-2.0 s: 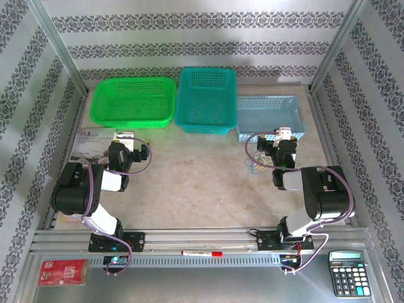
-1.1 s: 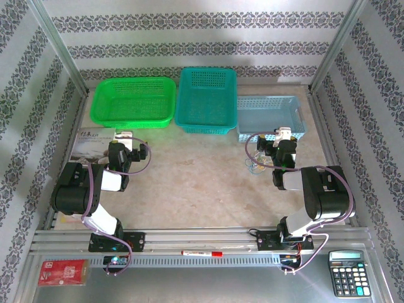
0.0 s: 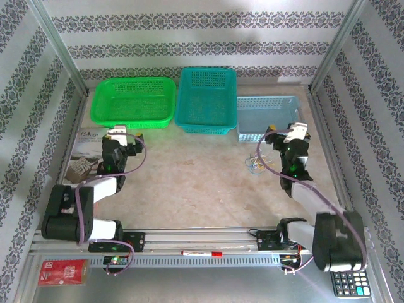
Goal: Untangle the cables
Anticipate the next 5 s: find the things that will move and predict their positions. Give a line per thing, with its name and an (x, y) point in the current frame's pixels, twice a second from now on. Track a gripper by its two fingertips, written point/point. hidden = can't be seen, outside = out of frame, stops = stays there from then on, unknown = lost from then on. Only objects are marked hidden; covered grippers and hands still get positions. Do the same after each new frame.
tangled bundle of cables: (258, 162) (258, 162) (242, 161) (228, 162) (223, 163) (202, 166) (193, 170) stops
white cable: (258, 160) (258, 160) hidden (223, 162) (223, 162) (201, 165) (193, 169) stops
yellow cable: (260, 163) (260, 163) hidden (223, 165) (223, 165) (201, 168) (193, 172) stops
yellow cable: (259, 163) (259, 163) hidden (223, 164) (223, 164) (201, 167) (193, 171) stops
robot's left gripper: (114, 133)/(137, 132) (125, 123)/(146, 119) (153, 136)/(174, 135) (153, 140)/(172, 136) (156, 144)/(173, 140) (158, 144)/(175, 139) (161, 151)/(178, 147) (181, 150)/(199, 154) (186, 152)/(199, 157) (188, 154)/(197, 158) (192, 157)/(192, 157)
robot's right gripper: (277, 125)/(301, 130) (278, 130)/(294, 140) (238, 150)/(252, 156) (206, 147)/(221, 150) (224, 148)/(240, 154) (193, 157)/(204, 158) (211, 148)/(222, 150) (223, 166)/(234, 169) stops

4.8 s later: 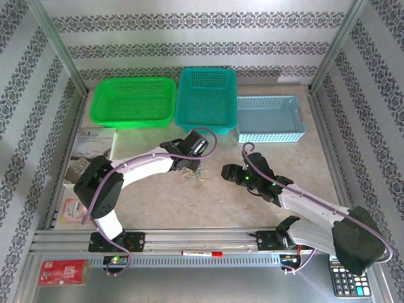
tangled bundle of cables: (194, 170) (194, 170) (197, 166) (200, 161) (204, 158) (210, 158) (219, 163) (205, 150) (203, 156) (200, 162) (198, 166)
white cable: (193, 169) (194, 169) (197, 164) (200, 159) (204, 155) (211, 150) (213, 135) (203, 127) (203, 133) (203, 139) (203, 142)
yellow cable: (193, 172) (194, 172) (197, 168) (201, 163) (204, 160) (212, 160) (220, 163) (206, 148) (205, 154) (203, 161) (202, 165)
yellow cable: (193, 172) (194, 171) (197, 167) (201, 163) (204, 159) (211, 160) (220, 163) (206, 148) (204, 155) (202, 162) (201, 166)
robot's left gripper: (190, 155)/(195, 158) (194, 153)/(194, 153) (197, 140)/(197, 140) (202, 141)/(203, 141) (210, 135)/(210, 135) (209, 120)/(209, 120) (200, 97)/(200, 97) (193, 89)/(194, 89) (197, 108)/(197, 108) (196, 106)/(196, 106) (198, 98)/(198, 98)
robot's right gripper: (224, 168)/(236, 171) (224, 168)/(236, 171) (216, 165)/(229, 166) (202, 154)/(216, 152) (201, 146)/(214, 144) (210, 153)/(220, 153) (216, 161)/(225, 162) (214, 164)/(226, 165) (213, 157)/(224, 156) (194, 149)/(206, 144) (199, 146)/(203, 145)

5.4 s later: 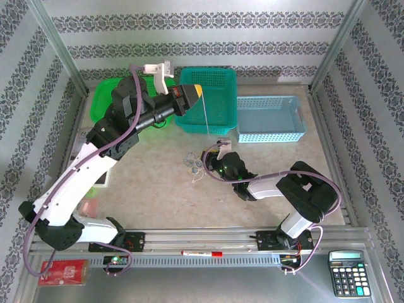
tangled bundle of cables: (198, 162) (203, 154) (178, 160) (177, 167) (177, 167) (177, 167) (178, 167) (178, 167) (195, 172) (206, 175) (206, 174)
white cable: (206, 136) (199, 124) (187, 134) (186, 146) (184, 148) (184, 149) (180, 152) (172, 157) (178, 163) (182, 168) (184, 169)
yellow cable: (205, 160) (205, 156) (182, 159) (182, 169) (182, 169) (182, 169) (182, 169) (183, 169) (197, 166) (207, 160) (201, 141)
yellow cable: (203, 162) (204, 156) (181, 160) (180, 169) (180, 170) (180, 170) (180, 170) (181, 170) (198, 172) (210, 174) (210, 172)
robot's left gripper: (198, 86)/(198, 86) (182, 62)/(182, 62) (189, 85)/(190, 85) (186, 97)/(186, 97) (182, 99)/(182, 99) (179, 98)/(180, 98) (179, 98)/(179, 98) (173, 114)/(174, 114) (165, 134)/(182, 134) (170, 152)/(189, 156) (186, 158)/(202, 166)
robot's right gripper: (205, 148)/(208, 148) (209, 162)/(218, 162) (208, 161)/(218, 160) (206, 161)/(216, 160) (199, 172)/(208, 171) (198, 174)/(205, 174) (201, 174)/(201, 174) (205, 163)/(206, 163) (214, 146)/(214, 146) (214, 142)/(214, 142) (212, 132)/(212, 132)

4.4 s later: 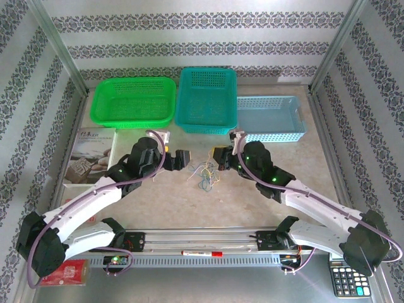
yellow cable: (208, 164) (202, 145) (196, 126) (203, 111) (251, 95) (258, 116) (256, 120) stops
robot's left gripper: (168, 147)/(188, 151) (183, 158)/(200, 165) (190, 160)/(203, 166) (187, 155)/(202, 161) (183, 148)/(201, 154) (182, 143)/(200, 146) (183, 143)/(201, 145) (187, 146)/(206, 146) (183, 157)/(202, 158) (177, 161)/(197, 163) (179, 155)/(199, 157)
robot's right gripper: (214, 145)/(214, 145) (212, 133)/(212, 133) (211, 114)/(211, 114) (237, 88)/(237, 88) (280, 80)/(280, 80) (278, 96)/(278, 97) (269, 95)/(278, 100) (235, 140)/(243, 142) (221, 158)/(225, 159) (212, 163)/(217, 164) (233, 151)/(241, 155)

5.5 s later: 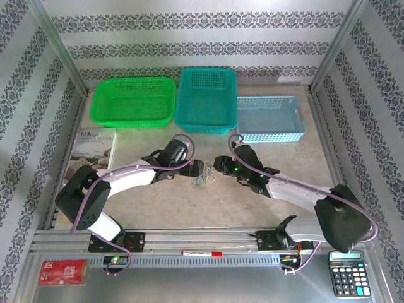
robot's left gripper: (181, 163)/(201, 165) (176, 169)/(196, 172) (176, 169)/(196, 172) (176, 168)/(196, 170) (176, 161)/(196, 163) (176, 158)/(196, 161) (173, 155)/(194, 158) (166, 158)/(187, 159) stops
robot's right gripper: (217, 158)/(224, 160) (213, 165)/(221, 165) (216, 169)/(219, 170) (217, 162)/(217, 162) (220, 158)/(220, 158) (215, 137)/(215, 137) (209, 133)/(213, 133) (208, 163)/(220, 159) (210, 167)/(221, 162) (209, 157)/(221, 152) (207, 151)/(218, 148)

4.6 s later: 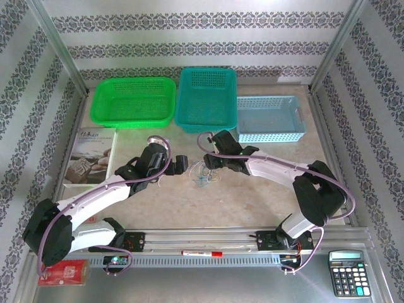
tangled bundle of cables: (206, 173) (206, 173) (205, 173) (205, 170) (204, 170) (203, 173) (201, 167) (201, 173) (199, 175) stops
white cable: (186, 169) (186, 169) (186, 169) (186, 167) (188, 167) (191, 167) (193, 164) (196, 170) stops
yellow cable: (210, 170) (210, 170) (210, 170) (209, 166) (208, 161) (206, 157) (204, 151) (212, 134) (241, 116) (270, 98) (264, 114)
robot's left gripper: (163, 158)/(184, 158) (163, 159)/(184, 159) (163, 159)/(184, 159) (163, 159)/(184, 159) (174, 158)/(193, 159) (187, 154)/(204, 158) (196, 151)/(210, 157) (198, 158)/(205, 161) (193, 163)/(204, 166) (194, 141)/(211, 146) (181, 135)/(200, 138)
robot's right gripper: (209, 156)/(221, 152) (206, 151)/(216, 148) (209, 149)/(209, 149) (211, 138)/(211, 138) (206, 125)/(206, 125) (202, 125)/(202, 125) (198, 125)/(198, 125) (205, 105)/(205, 105) (249, 66)/(249, 66) (281, 72)/(281, 72) (272, 85)/(281, 91)

